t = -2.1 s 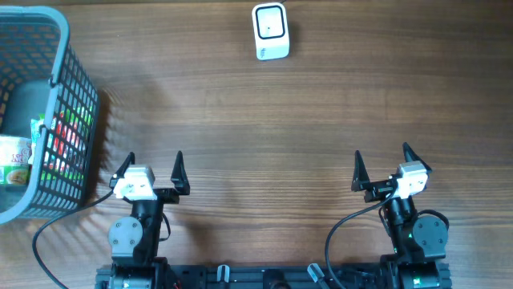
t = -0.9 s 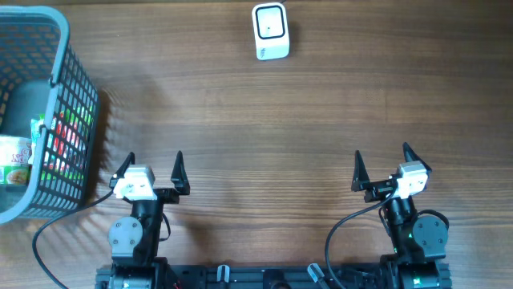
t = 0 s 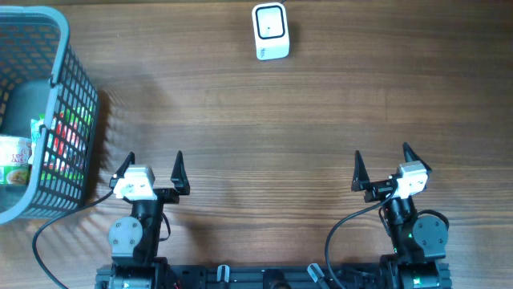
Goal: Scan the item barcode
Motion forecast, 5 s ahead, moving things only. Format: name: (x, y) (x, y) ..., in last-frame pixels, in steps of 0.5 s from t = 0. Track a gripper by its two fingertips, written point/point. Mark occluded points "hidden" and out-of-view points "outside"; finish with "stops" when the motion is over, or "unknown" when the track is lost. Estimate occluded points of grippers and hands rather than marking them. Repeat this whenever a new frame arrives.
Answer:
robot's left gripper: (135, 153)/(177, 152) (136, 162)/(180, 161) (116, 111)/(161, 98) outside outside outside/(0, 123) outside/(6, 153) outside/(25, 155) outside/(31, 156) outside/(23, 147) outside

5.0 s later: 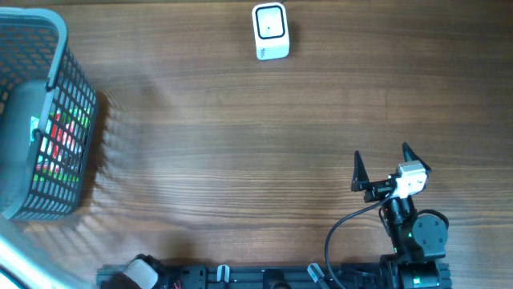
instant noodle cup: hidden (102, 87) (215, 99) (280, 123) (308, 147) stops
robot's left gripper: outside (92, 94)/(132, 94) (205, 90)/(234, 98) (284, 132)/(307, 144) (290, 140)/(320, 160) (70, 44)/(124, 38) outside/(16, 134) outside/(23, 134) outside/(20, 129) (20, 108)/(34, 78) outside/(2, 106)

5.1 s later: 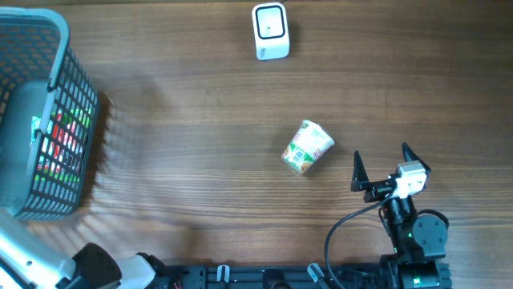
green snack bag: (62, 145) (62, 145) (61, 149) (61, 149) (61, 149) (59, 151) (55, 153) stops
red stick sachet: (51, 143) (51, 143) (55, 146) (55, 146) (55, 146) (50, 149) (40, 151) (39, 149) (40, 149) hidden hidden
teal packet: (38, 140) (38, 140) (43, 146) (42, 147) (41, 151) (33, 155) (24, 162) (21, 166) stops
small red and white packet: (67, 143) (67, 143) (70, 144) (70, 145) (69, 147) (64, 146) (55, 145) (54, 146) (54, 146) hidden hidden
robot's left gripper: outside (29, 163)/(29, 163) (7, 137)/(29, 96) (21, 144)/(57, 125) (48, 149)/(80, 138) (30, 159)/(66, 143) (10, 149)/(47, 126) (16, 146)/(55, 125) (26, 159)/(65, 141) (17, 156)/(57, 137) (27, 158)/(68, 145)

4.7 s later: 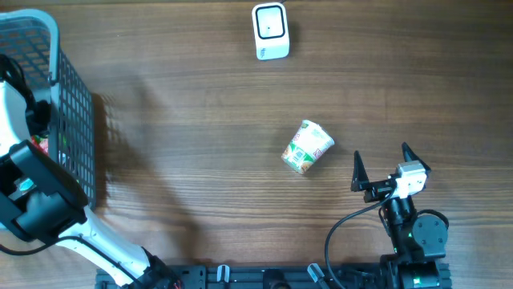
green snack bag: (53, 155) (53, 155) (53, 155) hidden hidden (188, 138) (206, 154) (211, 159) stops
red stick sachet: (38, 149) hidden hidden hidden hidden (164, 130) (193, 134) (259, 140) stops
small red and white packet: (50, 148) hidden hidden hidden hidden (175, 129) (193, 146) (198, 150) stops
robot's left gripper: (19, 147)/(60, 130) (28, 161)/(66, 147) (50, 155)/(53, 154) outside/(1, 106) (52, 39)/(58, 38) (194, 125)/(198, 125) (197, 96)/(206, 95) (187, 116)/(231, 115) outside (6, 153)/(29, 128) outside/(10, 96)

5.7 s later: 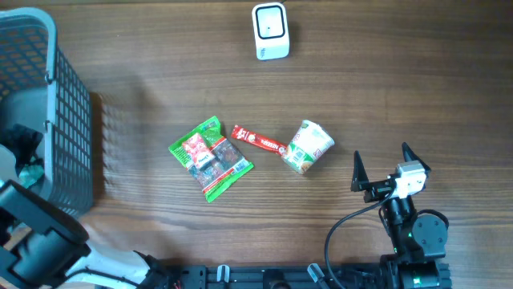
teal packet: (24, 165) (10, 138) (141, 73) (233, 144) stops
robot's left gripper: (6, 177)/(28, 141) (3, 135)/(7, 129) (190, 127)/(198, 125) (180, 126)/(181, 126) (67, 159)/(67, 159) (58, 150)/(75, 129) (95, 64)/(136, 47) (53, 58)/(93, 35) (59, 70)/(98, 46) stops
robot's right gripper: (357, 152)/(401, 144) (357, 152)/(401, 144) (357, 152)/(400, 144) (357, 152)/(400, 144) (357, 152)/(401, 144) (357, 152)/(401, 144) (357, 152)/(400, 144) (357, 152)/(401, 144) (357, 152)/(401, 144) (356, 152)/(398, 145) (354, 110)/(394, 112)

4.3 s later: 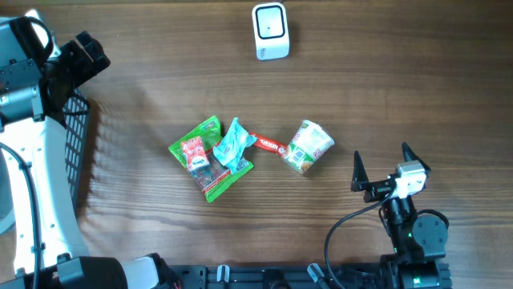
instant noodle cup: (308, 147) (308, 147) (308, 147) (308, 147) (306, 146) (302, 144) (295, 142) (294, 143) (294, 143) (291, 107) (289, 63)
robot's right gripper: (357, 152)/(400, 144) (384, 144)/(432, 140) (363, 110)/(392, 126) (314, 135)/(336, 148) (303, 136)/(325, 152) (302, 137)/(320, 149) (297, 140)/(311, 146) (295, 131)/(317, 141) (290, 131)/(304, 140) (300, 131)/(306, 130) (329, 97)/(351, 92)

